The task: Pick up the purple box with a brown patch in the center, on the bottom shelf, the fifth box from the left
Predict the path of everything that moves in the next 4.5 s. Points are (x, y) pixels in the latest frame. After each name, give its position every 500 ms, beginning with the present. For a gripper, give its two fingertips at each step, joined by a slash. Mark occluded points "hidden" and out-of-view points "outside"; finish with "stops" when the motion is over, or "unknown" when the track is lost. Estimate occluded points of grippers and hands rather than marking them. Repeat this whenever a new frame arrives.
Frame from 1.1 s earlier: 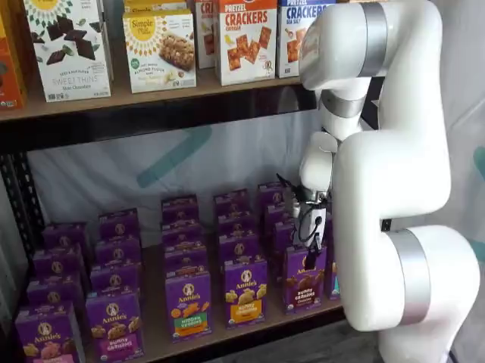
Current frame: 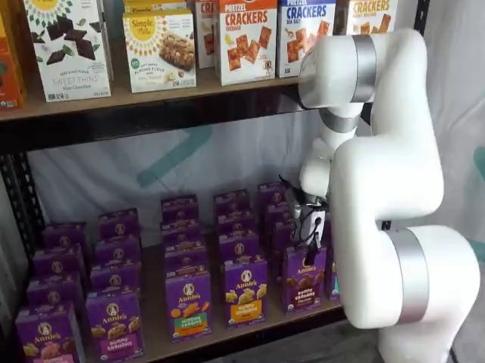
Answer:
purple box with brown label: (305, 279) (305, 279) (305, 279) (305, 279) (305, 279) (305, 280) (305, 280) (306, 283) (308, 289) (310, 291)
robot gripper: (309, 266)/(303, 251) (309, 270)/(303, 253) (310, 274)/(303, 256) (309, 276)/(302, 258) (307, 275)/(302, 260) (306, 275)/(303, 263) (305, 275)/(303, 265) (306, 278)/(304, 268) (308, 283)/(306, 272) (310, 284)/(308, 273)

